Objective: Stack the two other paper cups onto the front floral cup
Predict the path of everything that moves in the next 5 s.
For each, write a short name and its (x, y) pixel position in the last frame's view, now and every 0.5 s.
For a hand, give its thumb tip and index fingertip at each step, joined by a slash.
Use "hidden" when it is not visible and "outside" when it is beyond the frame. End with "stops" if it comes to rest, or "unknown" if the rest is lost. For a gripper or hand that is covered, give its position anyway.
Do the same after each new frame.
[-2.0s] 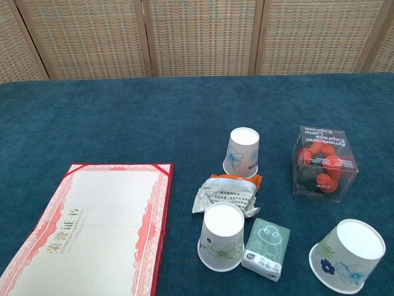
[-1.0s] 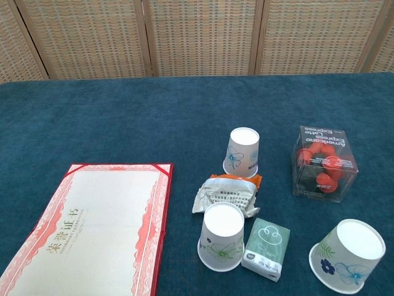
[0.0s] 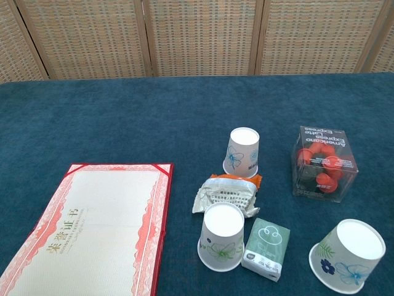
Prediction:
paper cup with fern and blue flowers: (347, 257) (347, 257) (347, 257) (347, 257) (347, 257) (347, 257) (347, 256) (348, 248) (350, 198) (325, 157) (274, 163)
five-fingered robot hand: outside (393, 217)/(358, 132) (384, 245)/(335, 158) (374, 263)/(325, 184) (379, 268)/(334, 198) (377, 273)/(336, 207) (371, 272)/(338, 216) (369, 263)/(341, 214) (368, 209)/(346, 166) (343, 165)/(323, 123) (291, 172)/(269, 126)

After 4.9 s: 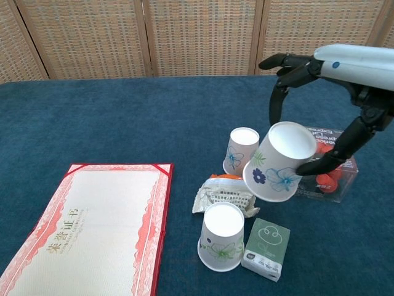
paper cup with fern and blue flowers: (280, 162) (252, 164) (235, 184) (235, 194) (229, 208) (223, 227) (221, 232) stops
five-fingered robot hand: (297, 171)/(275, 126) (266, 172)/(247, 128) (249, 195)/(231, 146) (247, 205)/(229, 157) (241, 220)/(223, 172) (246, 212)/(215, 143) (262, 160)/(234, 99) (258, 145)/(235, 94) (248, 147)/(231, 104) (244, 152)/(229, 113) (243, 157)/(229, 123)

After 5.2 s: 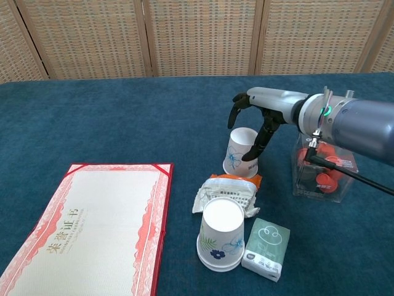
paper cup with light blue flower: (242, 154) (244, 155) (232, 129) (242, 131) (259, 147) (267, 177) (256, 187) (238, 194) (229, 208) (222, 229) (222, 229)
five-fingered robot hand: (242, 159)/(230, 128) (243, 160)/(237, 136) (232, 135)/(223, 106) (244, 140)/(232, 106) (265, 160)/(248, 120) (273, 191)/(255, 149) (262, 205)/(243, 158) (242, 213)/(224, 167) (232, 221)/(211, 171) (230, 210)/(200, 149) (283, 184)/(252, 118)

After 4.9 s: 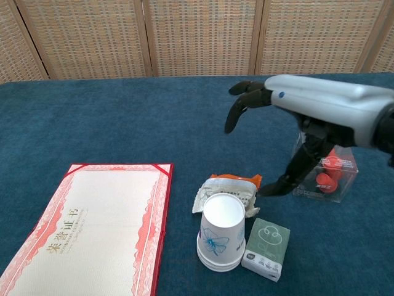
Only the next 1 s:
five-fingered robot hand: (259, 192)/(227, 132) (380, 152)/(350, 63) outside

